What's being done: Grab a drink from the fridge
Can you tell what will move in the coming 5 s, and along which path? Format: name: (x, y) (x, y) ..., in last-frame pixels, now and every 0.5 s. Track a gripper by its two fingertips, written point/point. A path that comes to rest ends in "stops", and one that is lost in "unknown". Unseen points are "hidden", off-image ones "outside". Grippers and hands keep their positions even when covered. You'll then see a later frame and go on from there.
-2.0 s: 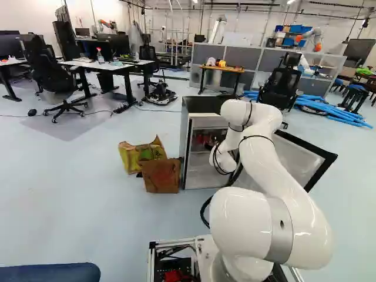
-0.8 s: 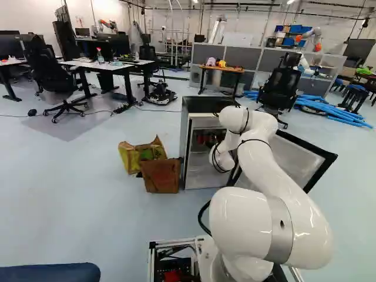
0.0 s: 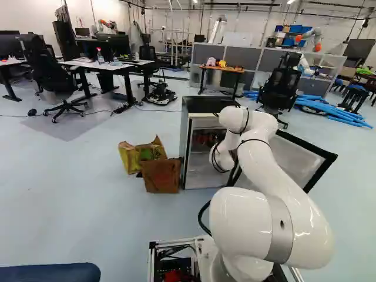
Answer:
robot's right gripper: (209, 139)/(225, 140) (210, 139)/(224, 140) (211, 139)/(223, 140) (211, 139)/(222, 140) (212, 139)/(222, 139) (212, 138)/(222, 139) (211, 138)/(221, 139) (211, 137)/(221, 138) (210, 136)/(220, 137) stops

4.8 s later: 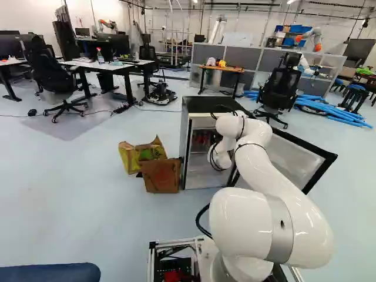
robot's right gripper: (212, 136)/(218, 136) (213, 136)/(218, 136) (213, 138)/(218, 138) (214, 140)/(219, 141) (215, 141)/(220, 142) (216, 140)/(222, 140) (217, 140)/(223, 140) (218, 140)/(224, 141) (219, 140)/(226, 141) (219, 140)/(227, 141) (220, 137)/(227, 138)

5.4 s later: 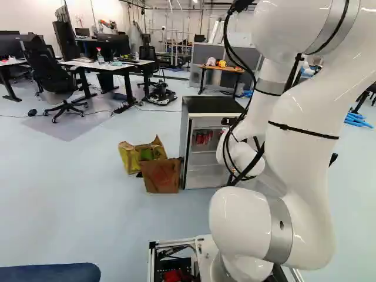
red soda can: (226, 136) (227, 132) (227, 128) (227, 126) hidden hidden hidden hidden hidden hidden hidden
robot's right gripper: (221, 133)/(228, 134) (222, 128)/(230, 129) (221, 127)/(229, 127) (221, 125)/(229, 125) (220, 121)/(228, 121) (219, 117)/(227, 117) (219, 112)/(226, 112) (219, 110)/(227, 110) (219, 106)/(226, 106) (215, 103)/(223, 103) (212, 101)/(219, 101)

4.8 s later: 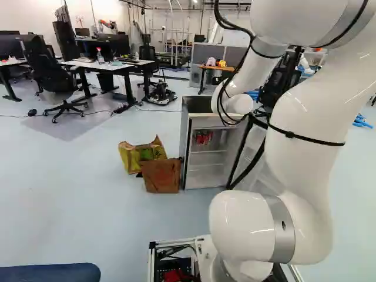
robot's right gripper: (213, 102)/(220, 102) (211, 100)/(218, 100) (210, 100)/(217, 100) (210, 98)/(216, 99) (206, 98)/(221, 99) (205, 100)/(225, 102) (210, 103)/(231, 104) (219, 102)/(240, 104) (228, 104)/(251, 107) (237, 107)/(261, 110) (246, 112)/(272, 115)

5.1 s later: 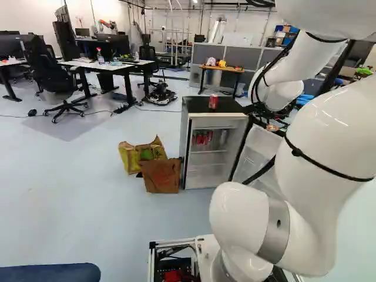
robot's right gripper: (247, 113)/(274, 117) (255, 119)/(282, 124) (263, 122)/(290, 128) (269, 122)/(297, 129) (276, 122)/(303, 130) (281, 123)/(307, 133) (283, 124)/(309, 135) (282, 125)/(306, 136) (281, 125)/(303, 136) (280, 127)/(302, 138) (280, 129)/(302, 140)

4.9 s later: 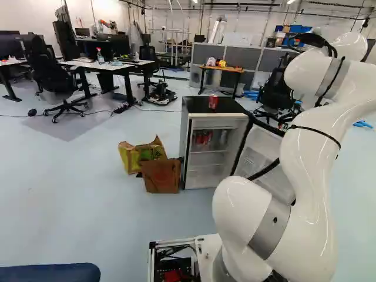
mini fridge door: (278, 167) (278, 167) (275, 169) (271, 171) (264, 172) (257, 173) (248, 175) (240, 174) (233, 173) (227, 171) (222, 168)
robot's right gripper: (280, 128)/(302, 140) (280, 131)/(303, 143) (280, 134)/(304, 147) (280, 137)/(305, 151) (279, 141)/(304, 156) (275, 144)/(301, 160) (268, 147)/(295, 162) (261, 149)/(289, 163) (254, 151)/(282, 162) (245, 149)/(273, 156) (236, 147)/(262, 150)

